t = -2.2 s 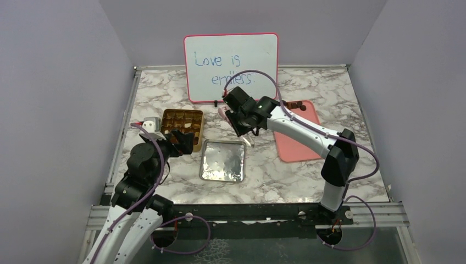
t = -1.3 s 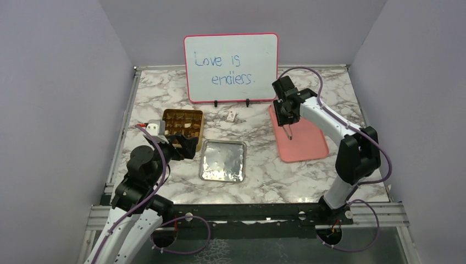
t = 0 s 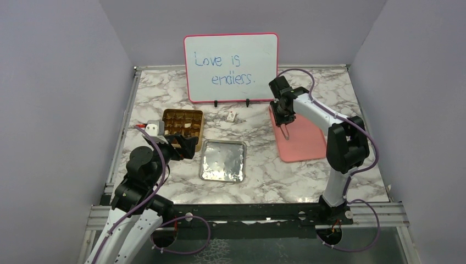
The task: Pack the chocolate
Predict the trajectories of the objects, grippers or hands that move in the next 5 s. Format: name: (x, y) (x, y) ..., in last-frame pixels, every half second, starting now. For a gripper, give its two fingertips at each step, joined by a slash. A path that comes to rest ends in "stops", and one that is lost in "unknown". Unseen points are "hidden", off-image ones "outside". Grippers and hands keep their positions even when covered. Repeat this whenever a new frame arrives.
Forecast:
pink-tipped metal tongs: (280, 120) (284, 126) (286, 129) (287, 132) (287, 135) (287, 135) (284, 130) (243, 129) (198, 128) (194, 131) (198, 130)
robot's left gripper: (175, 135)/(196, 136) (174, 135)/(195, 136) (174, 135)/(195, 136) (173, 135)/(195, 136) (173, 135)/(195, 136) (174, 135)/(195, 136) (172, 135)/(193, 136) (159, 135)/(181, 133) (150, 137)/(172, 132) stops
robot's right gripper: (279, 125)/(284, 124) (285, 131)/(290, 129) (287, 131)/(292, 130) (288, 138)/(294, 136) (287, 141)/(293, 140) (288, 141)/(291, 140) (281, 134)/(284, 133) (242, 135)/(245, 134) (200, 135)/(203, 133) (195, 140)/(198, 137) (195, 140)/(200, 137)

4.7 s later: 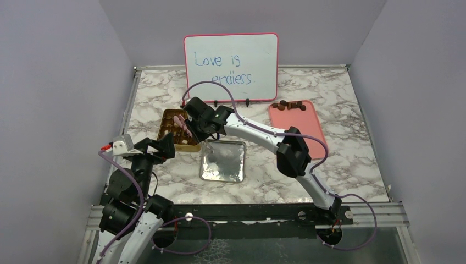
pink-tipped metal tongs: (193, 133) (202, 128) (212, 124) (254, 120) (291, 117) (298, 117) (295, 120) (293, 121) (294, 122) (297, 123) (284, 122)
brown oblong chocolate: (288, 106) (288, 106) (288, 106) hidden hidden (288, 106) hidden hidden hidden (289, 104) (273, 101)
robot's left gripper: (148, 137)/(170, 132) (148, 137)/(170, 132) (150, 137)/(171, 132) (161, 135)/(182, 133) stops
robot's right gripper: (195, 140)/(199, 137) (197, 140)/(202, 137) (215, 131)/(219, 127) (256, 125)/(261, 122) (288, 119)/(293, 118) (296, 121)/(301, 121) (293, 124)/(299, 124) (292, 126)/(298, 125) stops

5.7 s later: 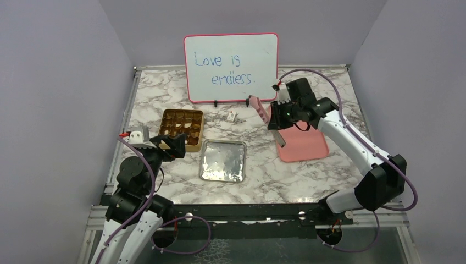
pink-tipped metal tongs: (267, 121) (224, 126) (193, 128) (189, 131) (189, 134) (199, 133) (218, 130) (243, 127) (275, 124) (302, 122) (305, 120)
brown oblong chocolate: (250, 98) (204, 106) (173, 112) (169, 117) (169, 123) stops
robot's left gripper: (161, 135)/(183, 133) (150, 130)/(172, 127) (144, 126)/(166, 123) (142, 127)/(164, 124) (142, 127)/(164, 124) (145, 128)/(166, 125) (155, 132)/(177, 129) (166, 132)/(188, 130) (169, 133)/(191, 133) stops
robot's right gripper: (268, 128)/(271, 127) (226, 134)/(228, 133) (193, 133)/(195, 131) (192, 139)/(195, 137) (191, 142)/(195, 139) (192, 142)/(196, 139) (212, 137)/(216, 134) (247, 130)/(252, 128) (279, 126)/(285, 124) (303, 126)/(310, 125) (307, 123)/(314, 123)

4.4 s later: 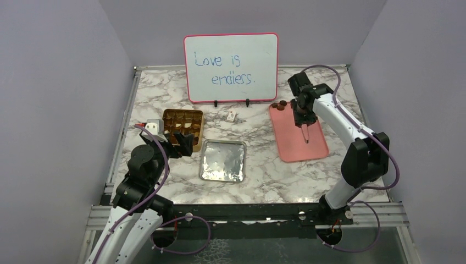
robot's right gripper: (301, 126)/(307, 125) (307, 123)/(314, 123) (305, 123)/(311, 123) (306, 122)/(312, 121) (305, 127)/(311, 127) (303, 130)/(309, 130) (294, 132)/(299, 131) (295, 131)/(302, 130) (304, 124)/(311, 124) stops

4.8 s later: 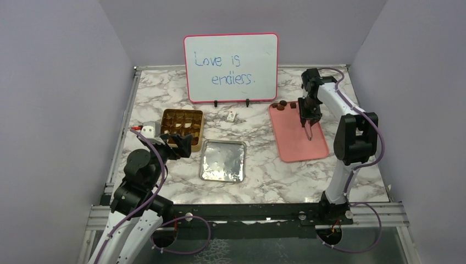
pink-tipped metal tongs: (306, 121) (306, 120) (306, 123) (306, 127) (305, 126) (303, 128) (302, 132) (296, 135) (273, 131) (235, 123) (214, 127)
brown square chocolate: hidden hidden hidden hidden hidden (296, 108) (295, 111) (288, 114) (264, 110) (224, 104) (202, 109)
robot's right gripper: (304, 126)/(310, 126) (304, 125)/(310, 125) (304, 128)/(310, 127) (304, 133)/(309, 133) (303, 130)/(310, 130) (302, 131)/(307, 130) (303, 136)/(307, 136) (298, 140)/(303, 139) (280, 138)/(285, 136) (237, 130)/(241, 128) (213, 135)/(217, 132)

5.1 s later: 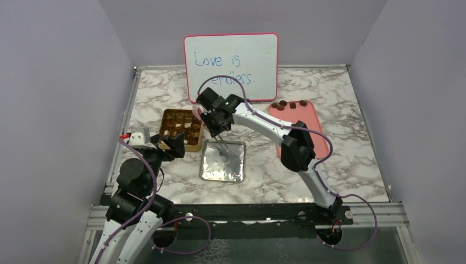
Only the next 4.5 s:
pink-tipped metal tongs: (210, 128) (210, 128) (214, 131) (236, 133) (245, 134) (248, 137) (251, 139) (264, 130) (286, 116) (295, 111)
robot's left gripper: (159, 134)/(182, 133) (159, 134)/(182, 133) (159, 134)/(182, 133) (167, 133)/(189, 132) (208, 126)/(224, 122) (218, 128)/(233, 122) (215, 133)/(230, 127) (209, 127)/(225, 124) (190, 128)/(210, 129) (188, 132)/(208, 134)
robot's right gripper: (213, 136)/(217, 134) (212, 136)/(217, 133) (216, 138)/(221, 135) (239, 142)/(245, 138) (248, 145)/(253, 142) (248, 144)/(253, 141) (250, 143)/(256, 139) (257, 138)/(263, 135) (287, 120)/(293, 119) (298, 114)/(304, 114)

